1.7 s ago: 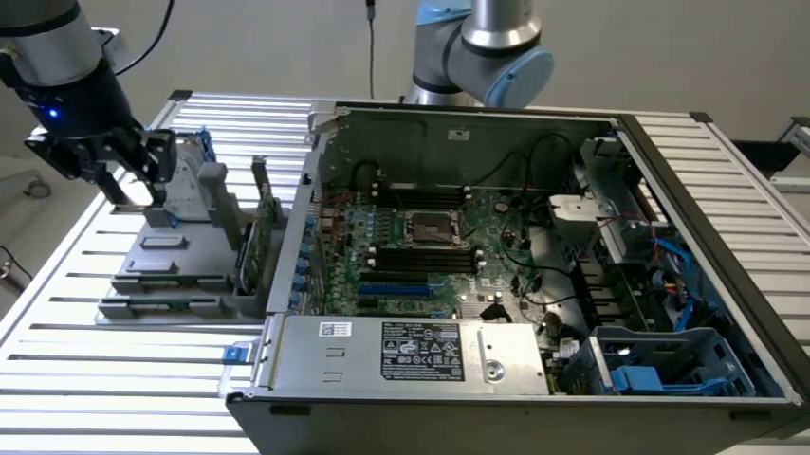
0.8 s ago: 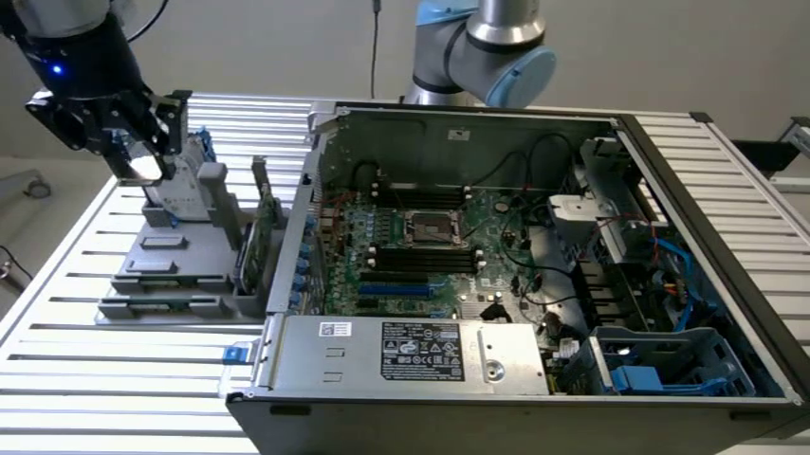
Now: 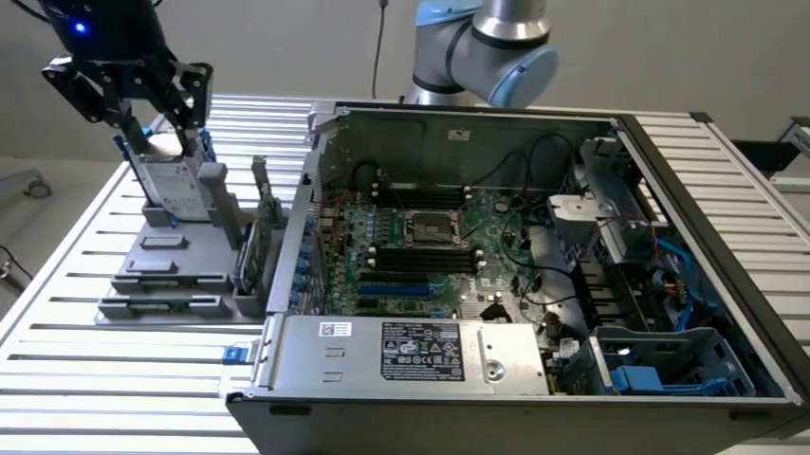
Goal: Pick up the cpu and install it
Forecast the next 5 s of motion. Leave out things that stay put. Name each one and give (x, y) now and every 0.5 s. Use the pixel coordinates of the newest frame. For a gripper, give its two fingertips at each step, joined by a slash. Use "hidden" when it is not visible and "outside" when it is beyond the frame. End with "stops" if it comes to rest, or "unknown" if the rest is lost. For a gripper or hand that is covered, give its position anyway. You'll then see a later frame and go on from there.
square silver CPU: (163, 148) (181, 138) (199, 128) (218, 122) (238, 120) (259, 119) (280, 119) (301, 119) (323, 119) (346, 120) (365, 125)
gripper: (188, 155)/(145, 154) (204, 143)/(160, 142) (221, 134)/(177, 132) (243, 126)/(198, 124) (262, 124)/(217, 121) (282, 124)/(237, 120) (303, 124)/(258, 120) (323, 124)/(279, 120) (344, 124)/(300, 120) (365, 127)/(322, 122) (387, 133)/(345, 128)

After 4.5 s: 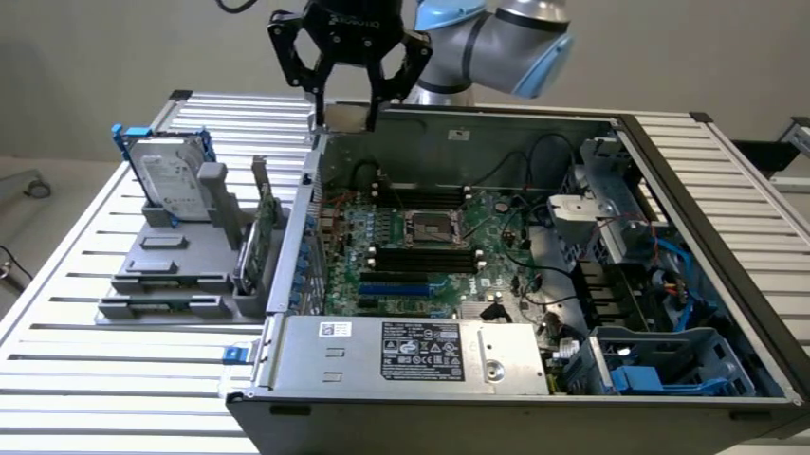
square silver CPU: (346, 120) (365, 125) (385, 130) (405, 135) (425, 140) (434, 144) (440, 145) stops
gripper: (365, 127)/(322, 122) (387, 133)/(345, 128) (408, 138)/(366, 134) (428, 142)/(388, 138) (443, 147)/(404, 143) (453, 150)/(415, 146) (457, 151)/(421, 147) stops

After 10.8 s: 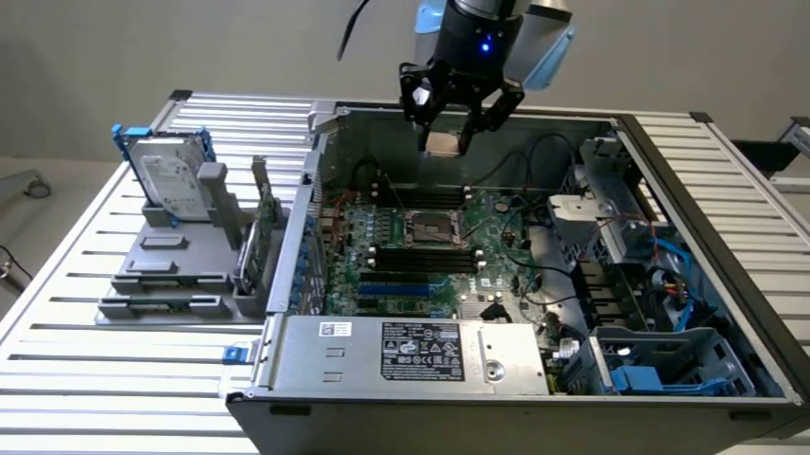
square silver CPU: (442, 145) (441, 148) (441, 151) (442, 154) (442, 158) (442, 162) (443, 165) (443, 168) (444, 172) (444, 176) (444, 180)
gripper: (458, 151)/(424, 147) (458, 154)/(423, 150) (458, 158)/(424, 152) (458, 162)/(425, 154) (459, 166)/(426, 156) (459, 170)/(427, 159) (459, 175)/(429, 161) (459, 179)/(430, 164) (459, 183)/(432, 167) (459, 188)/(434, 170) (459, 192)/(436, 173)

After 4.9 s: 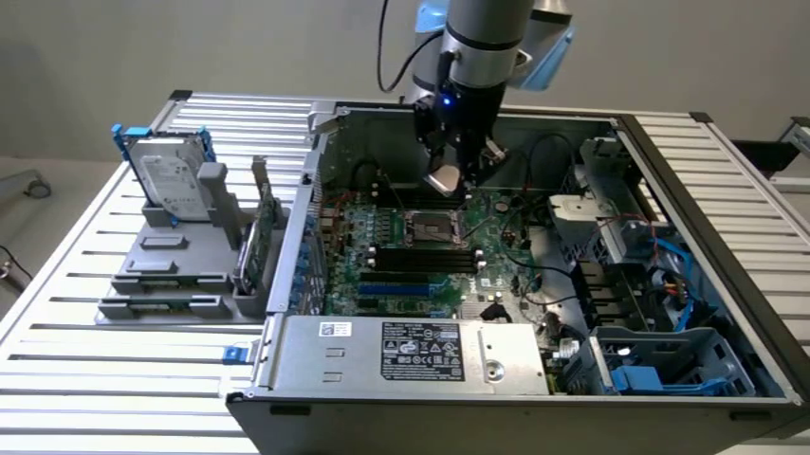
square silver CPU: (444, 179) (445, 184) (446, 188) (447, 191) (447, 193) (446, 195) (444, 195) (442, 195) stops
gripper: (459, 191)/(436, 172) (459, 195)/(438, 175) (459, 199)/(440, 179) (459, 204)/(442, 182) (459, 207)/(444, 185) (457, 208)/(445, 185) (453, 208)/(442, 185) (449, 208)/(439, 185) (447, 209)/(438, 185) stops

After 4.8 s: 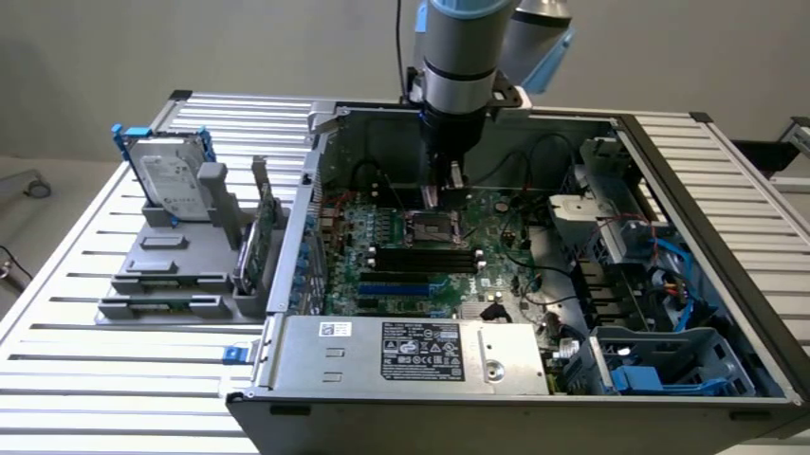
square silver CPU: (438, 196) (437, 197) (436, 199) (434, 202) (432, 205) (432, 208) (432, 210) stops
gripper: (444, 211)/(437, 187) (442, 212)/(437, 188) (439, 214)/(436, 190) (437, 216)/(434, 192) (434, 219)/(433, 195) (434, 222)/(432, 199) (433, 227)/(432, 204) (432, 230)/(431, 207) stops

